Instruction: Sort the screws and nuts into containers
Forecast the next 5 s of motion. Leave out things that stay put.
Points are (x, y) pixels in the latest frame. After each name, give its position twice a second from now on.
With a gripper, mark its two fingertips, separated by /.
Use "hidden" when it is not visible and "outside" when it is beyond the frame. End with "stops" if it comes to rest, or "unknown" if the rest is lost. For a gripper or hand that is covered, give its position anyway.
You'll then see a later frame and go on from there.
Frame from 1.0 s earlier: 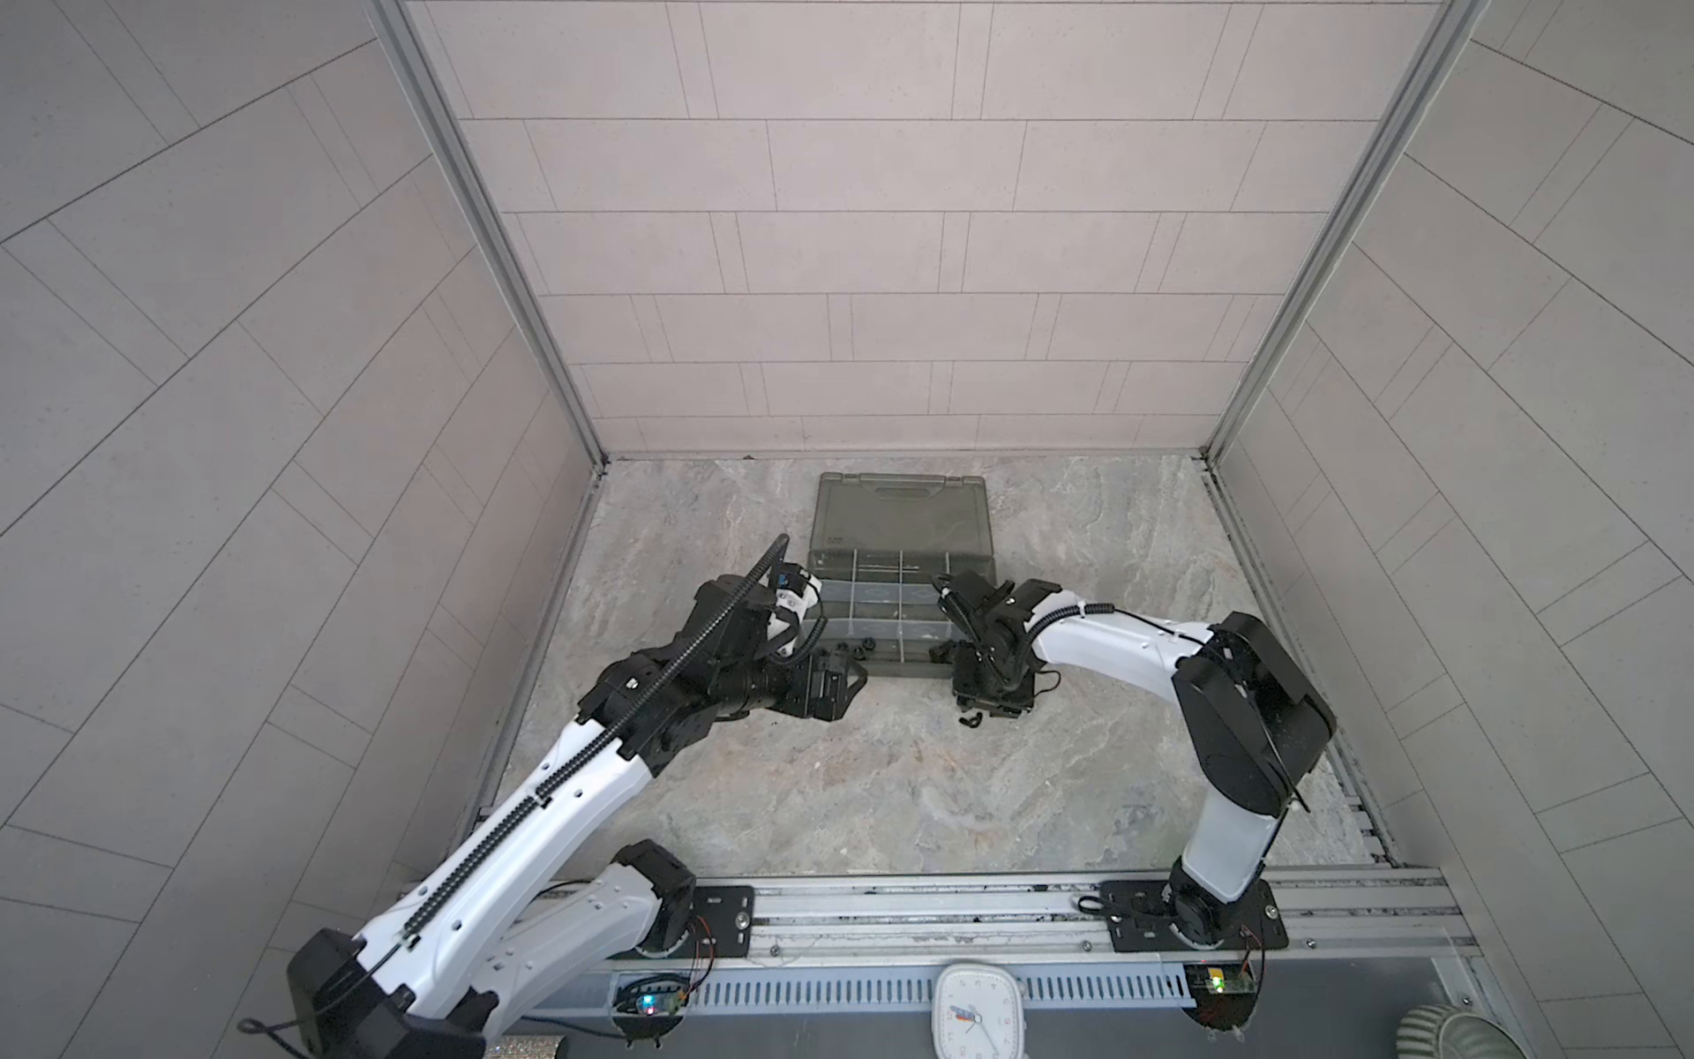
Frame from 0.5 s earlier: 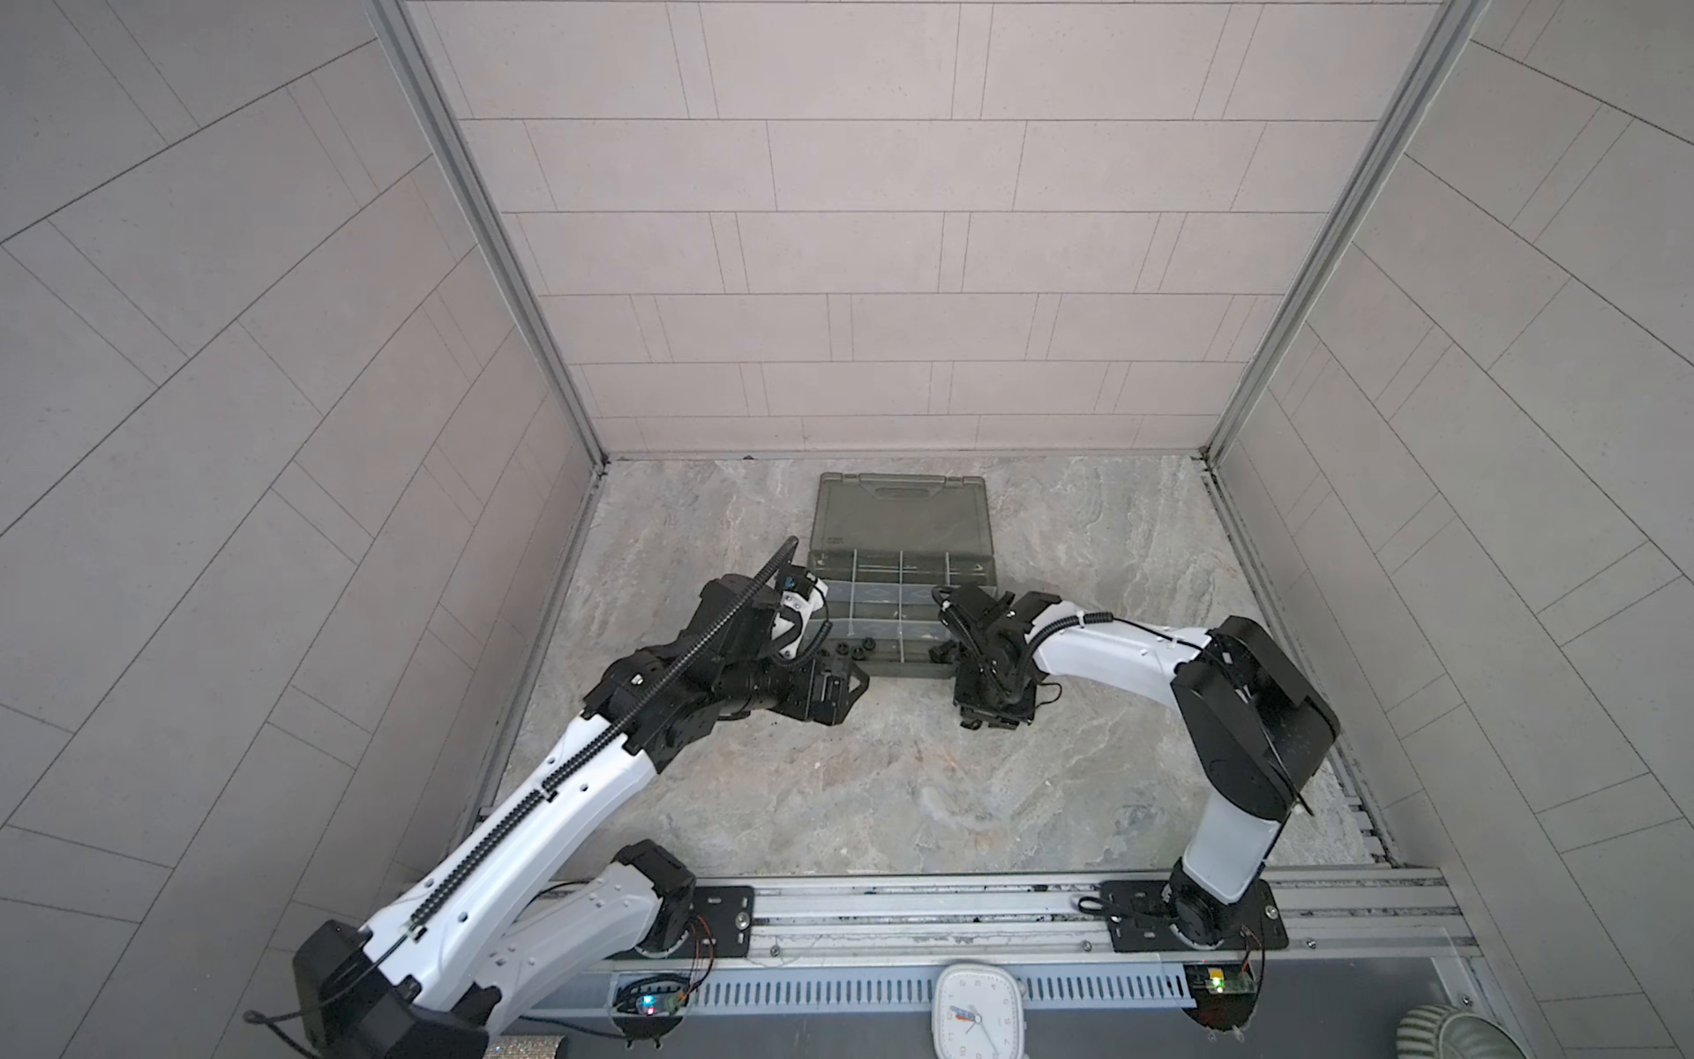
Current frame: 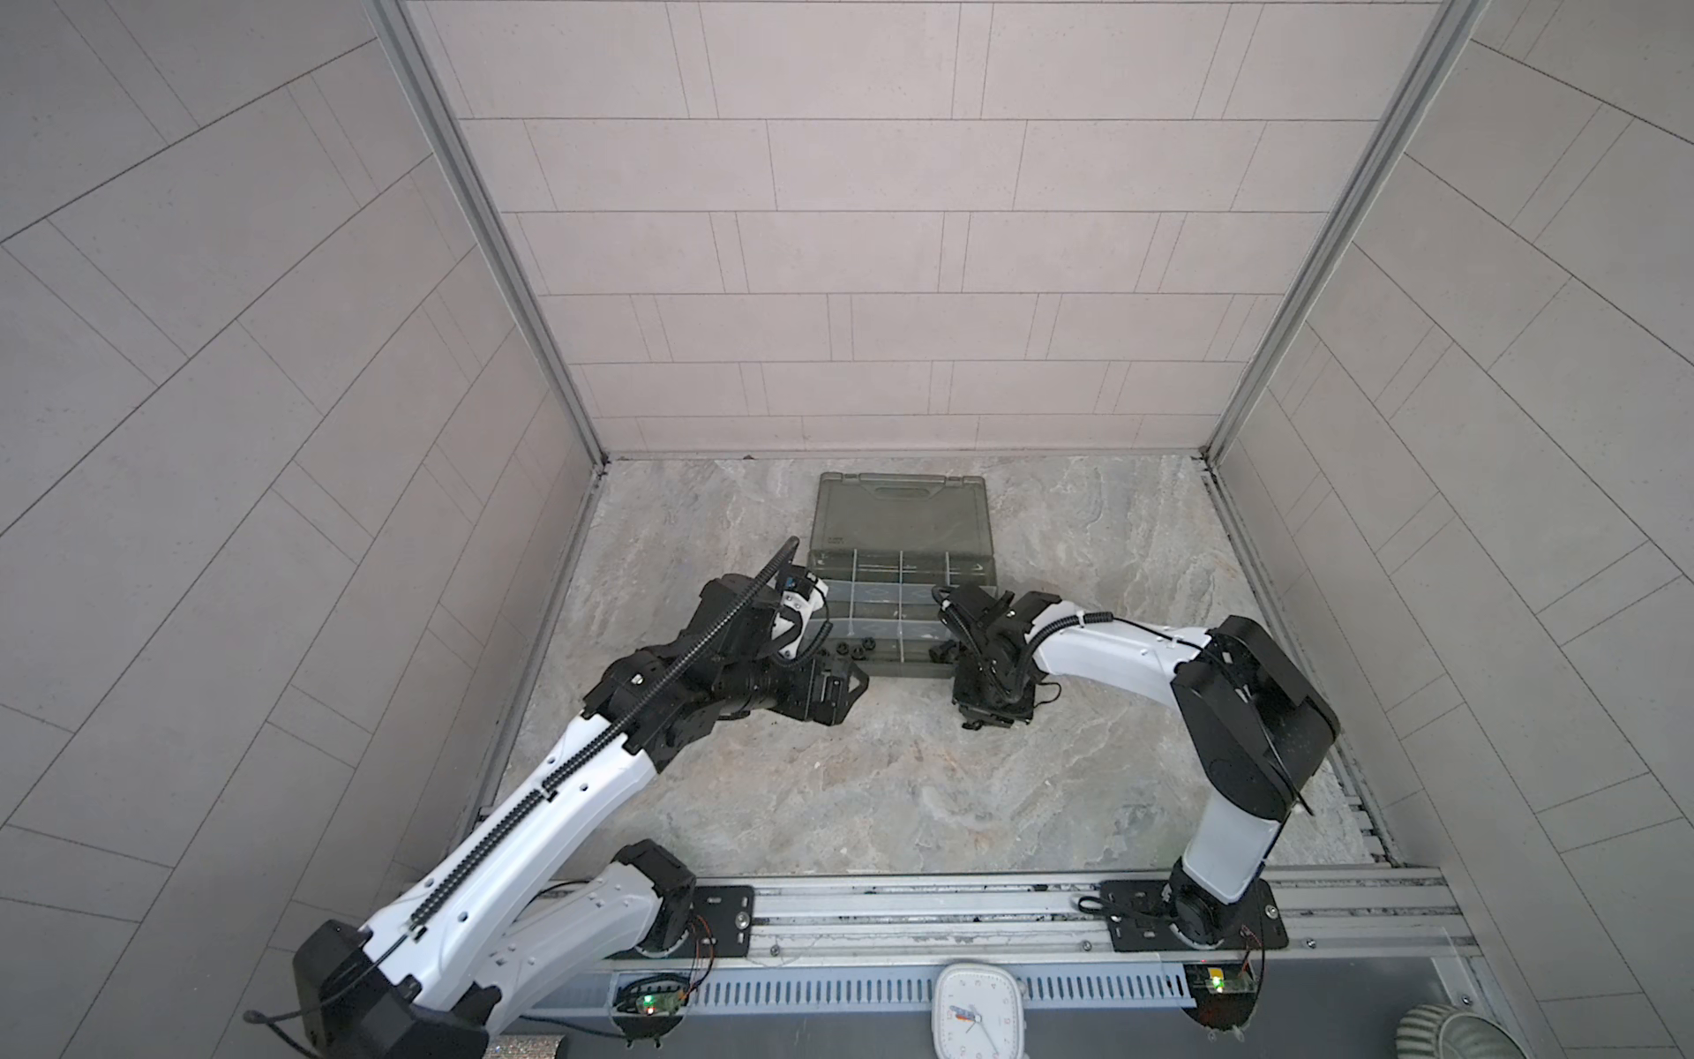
black screw: (971, 723) (975, 725) (985, 728) (1001, 714) (1019, 703) (1026, 682) (994, 622) (976, 607) stops
left gripper: (850, 707)/(865, 680) (850, 706)/(865, 679) (850, 702)/(865, 676) (853, 694)/(869, 668) (862, 678)/(878, 651) (874, 656)/(889, 630) (878, 639)/(894, 613) (865, 634)/(881, 608) (859, 631)/(875, 605) (840, 633)/(854, 606) (812, 637)/(822, 611)
right gripper: (969, 717)/(982, 723) (972, 720)/(986, 724) (981, 722)/(994, 724) (995, 706)/(1008, 708) (1014, 695)/(1027, 698) (1020, 675)/(1034, 677) (990, 616)/(1003, 618) (974, 597)/(989, 600) (972, 596)/(994, 598) (998, 604)/(1022, 607) (1042, 617)/(1066, 621)

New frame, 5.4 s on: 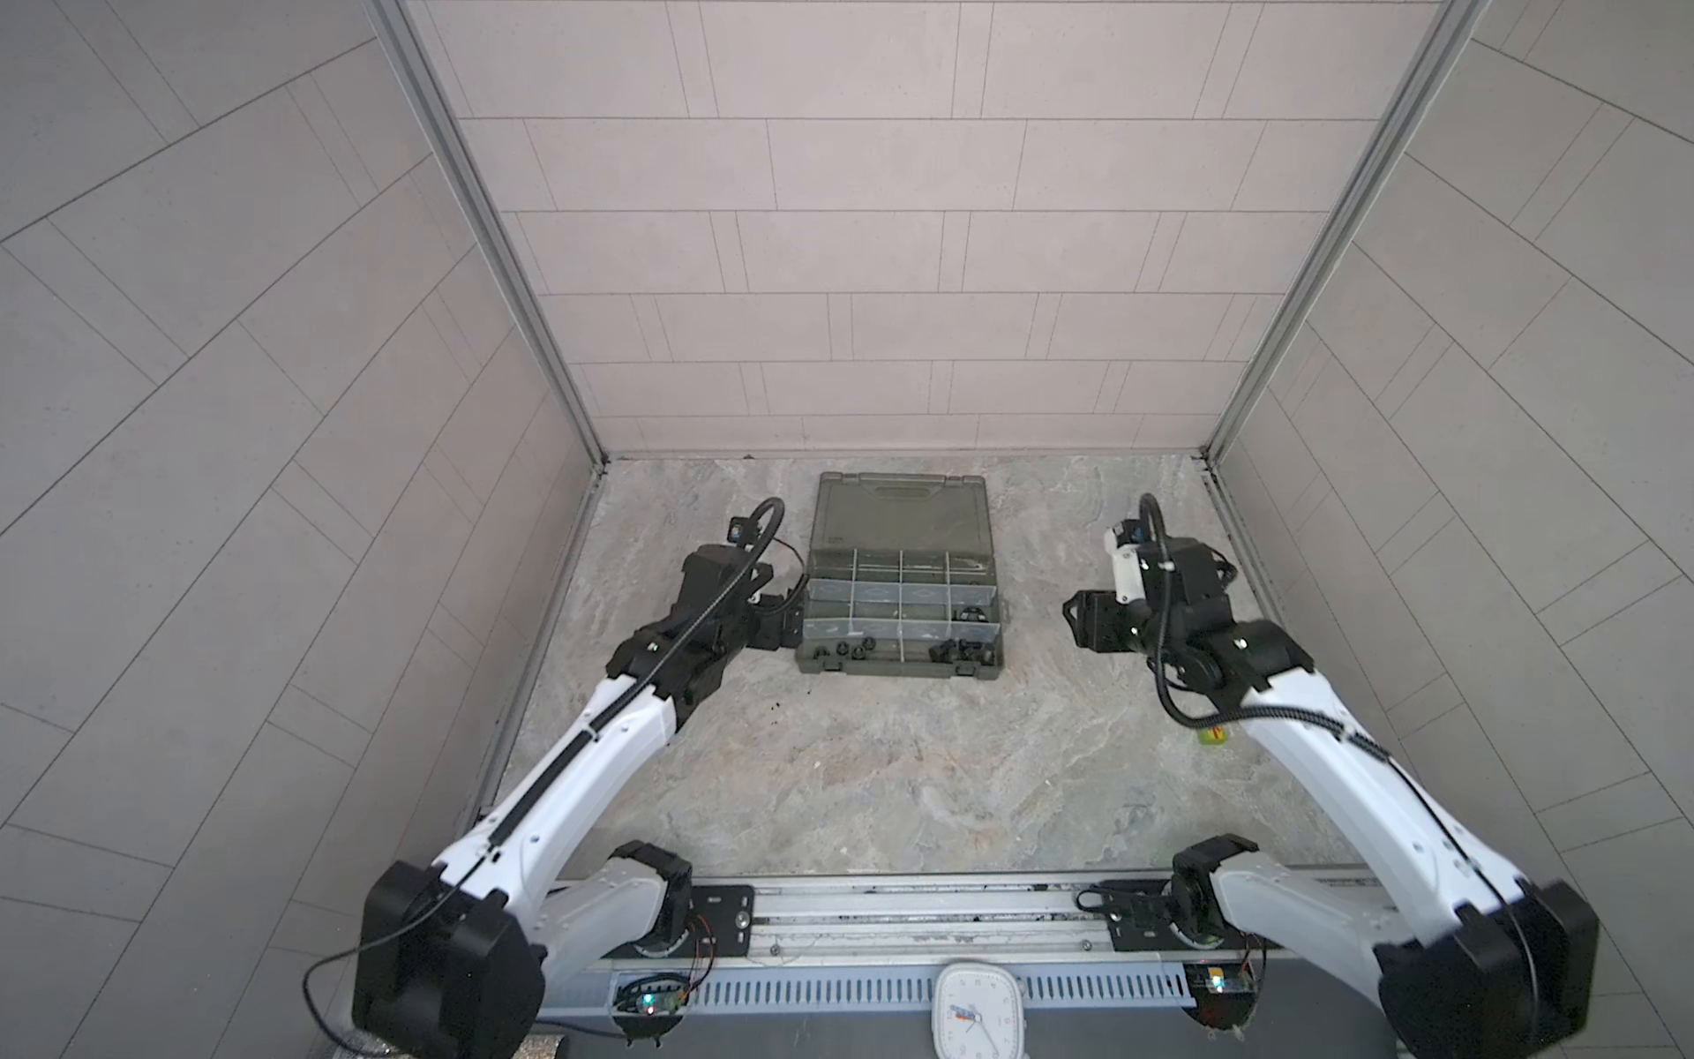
left gripper: (789, 641)/(797, 614) (722, 636)/(739, 621) (680, 643)/(707, 638) stops
right gripper: (1077, 627)/(1101, 633) (1122, 656)/(1146, 661) (1125, 643)/(1149, 648) (1124, 635)/(1147, 640) (1105, 629)/(1129, 634) stops

